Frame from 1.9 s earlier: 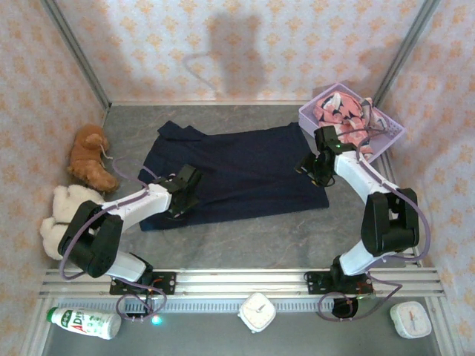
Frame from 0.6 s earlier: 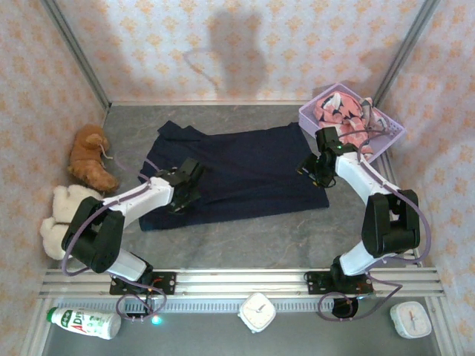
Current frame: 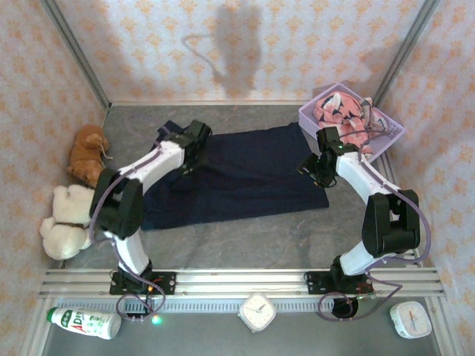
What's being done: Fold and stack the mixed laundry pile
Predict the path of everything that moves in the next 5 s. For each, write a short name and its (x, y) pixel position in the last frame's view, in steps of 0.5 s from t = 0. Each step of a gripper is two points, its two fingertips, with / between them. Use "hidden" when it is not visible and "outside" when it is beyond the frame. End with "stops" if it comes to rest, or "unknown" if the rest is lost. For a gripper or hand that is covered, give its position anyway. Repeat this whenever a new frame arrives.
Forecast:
navy T-shirt: (232, 175) (232, 175) (232, 175) (232, 175) (232, 175) (232, 175) (232, 175) (232, 175) (232, 183) (232, 193) (232, 193)
robot's left gripper: (191, 165)/(192, 164) (185, 151)/(200, 146) (173, 186)/(174, 186) (162, 200)/(162, 200) (162, 200)/(162, 200) (162, 200)/(162, 200) (153, 200)/(163, 193) (164, 208)/(175, 199) (163, 219)/(174, 210) (156, 232)/(168, 219) (159, 176)/(171, 166)
robot's right gripper: (303, 172)/(315, 181) (303, 174)/(315, 184) (259, 169)/(272, 175) (204, 171)/(217, 173) (198, 177)/(202, 177) (211, 168)/(214, 168) (238, 160)/(248, 163) (290, 178)/(311, 186) (298, 192)/(318, 201) (302, 210)/(321, 222) (292, 165)/(311, 175)

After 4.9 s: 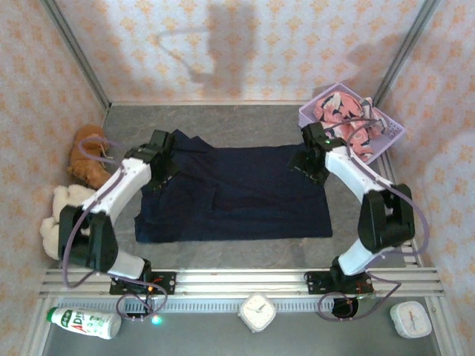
robot's left gripper: (157, 184)/(170, 173) (161, 182)/(173, 174) (149, 196)/(163, 188) (154, 150)/(167, 140) (157, 150)/(171, 141) (154, 157)/(166, 149) (155, 149)/(166, 143) (158, 146)/(166, 142) (162, 143)/(162, 143) (164, 138)/(164, 138) (154, 142)/(154, 142)
robot's right gripper: (295, 168)/(314, 179) (289, 167)/(307, 176) (284, 171)/(302, 182) (291, 138)/(306, 146) (296, 148)/(299, 149) (297, 148)/(297, 149) (297, 148)/(297, 149) (297, 149)/(297, 149) (297, 148)/(297, 148) (297, 146)/(297, 146) (305, 147)/(306, 147)

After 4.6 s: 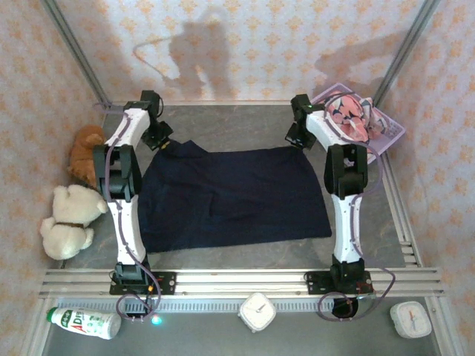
navy T-shirt: (231, 198) (231, 203) (230, 208) (230, 211) (230, 211) (230, 203) (230, 200) (231, 199) (232, 193) (233, 188) (233, 188)
robot's left gripper: (164, 144)/(164, 144) (152, 150)/(152, 150) (149, 192)/(150, 191) (143, 198)/(154, 184) (152, 191)/(162, 182) (156, 193)/(162, 189) (151, 187)/(162, 181) (168, 190)/(178, 183) (173, 171)/(185, 166) (176, 169)/(190, 165) (187, 192)/(199, 191)
robot's right gripper: (298, 146)/(298, 146) (307, 152)/(307, 152) (314, 172)/(314, 173) (315, 175)/(326, 181) (309, 176)/(321, 181) (314, 165)/(314, 165) (312, 161)/(323, 167) (293, 169)/(298, 173) (298, 164)/(305, 170) (298, 154)/(309, 162) (291, 164)/(308, 176)

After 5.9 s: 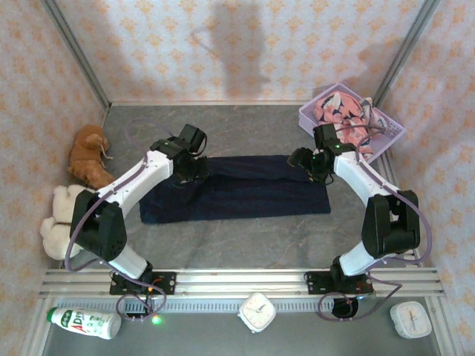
navy T-shirt: (233, 188) (233, 188) (233, 188) (233, 188) (233, 188) (233, 188) (233, 188) (233, 187) (236, 183) (243, 183) (243, 183)
robot's left gripper: (201, 177)/(202, 176) (174, 188)/(194, 180) (169, 209)/(180, 204) (176, 203)/(182, 200) (172, 189)/(172, 188) (163, 205)/(168, 203) (160, 181)/(171, 175) (163, 185)/(172, 181) (165, 166)/(176, 163) (186, 135)/(203, 128) (202, 143)/(202, 142)
robot's right gripper: (293, 164)/(310, 177) (271, 170)/(289, 179) (223, 180)/(239, 185) (208, 189)/(217, 192) (212, 182)/(212, 182) (217, 190)/(221, 191) (246, 169)/(259, 172) (273, 153)/(284, 158) (288, 156)/(298, 161) (295, 182)/(307, 188) (280, 170)/(289, 172)

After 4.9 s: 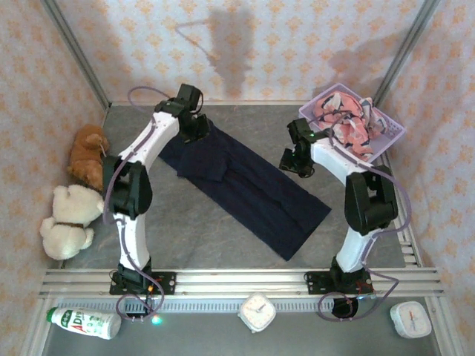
navy T-shirt: (243, 183) (243, 183) (247, 181) (244, 180) (243, 180) (243, 180) (243, 180) (243, 179) (240, 158) (239, 150) (237, 146)
robot's left gripper: (202, 135)/(202, 135) (201, 166)/(201, 166) (225, 140)/(226, 140) (220, 138)/(239, 129) (201, 143)/(224, 134) (203, 222)/(223, 218) (209, 246)/(220, 244) (218, 245)/(218, 245) (216, 196)/(216, 196) (206, 165)/(207, 165) (204, 140)/(220, 134)
robot's right gripper: (285, 169)/(295, 172) (276, 176)/(284, 177) (276, 187)/(284, 191) (265, 182)/(279, 187) (273, 207)/(291, 211) (278, 236)/(293, 240) (277, 238)/(287, 241) (278, 236)/(278, 236) (276, 193)/(276, 193) (275, 157)/(275, 158) (264, 124)/(276, 131)

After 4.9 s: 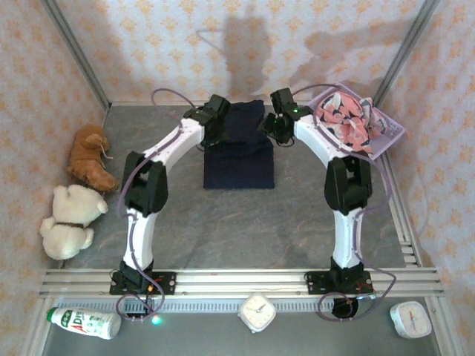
navy T-shirt: (237, 146) (237, 146) (237, 146) (237, 146) (237, 146) (237, 146) (239, 151) (241, 157) (242, 169) (242, 167) (242, 151)
robot's left gripper: (209, 141)/(218, 138) (189, 155)/(205, 148) (203, 170)/(212, 167) (206, 176)/(213, 174) (204, 172)/(204, 172) (199, 185)/(206, 181) (202, 188)/(208, 185) (206, 186)/(206, 186) (209, 220)/(209, 220) (204, 193)/(204, 193) (199, 145)/(199, 145)
robot's right gripper: (265, 130)/(274, 136) (272, 146)/(284, 151) (271, 167)/(281, 171) (271, 170)/(277, 173) (274, 169)/(274, 169) (266, 173)/(279, 180) (265, 180)/(270, 183) (271, 181)/(271, 182) (282, 213)/(282, 213) (279, 184)/(279, 184) (271, 143)/(271, 143)

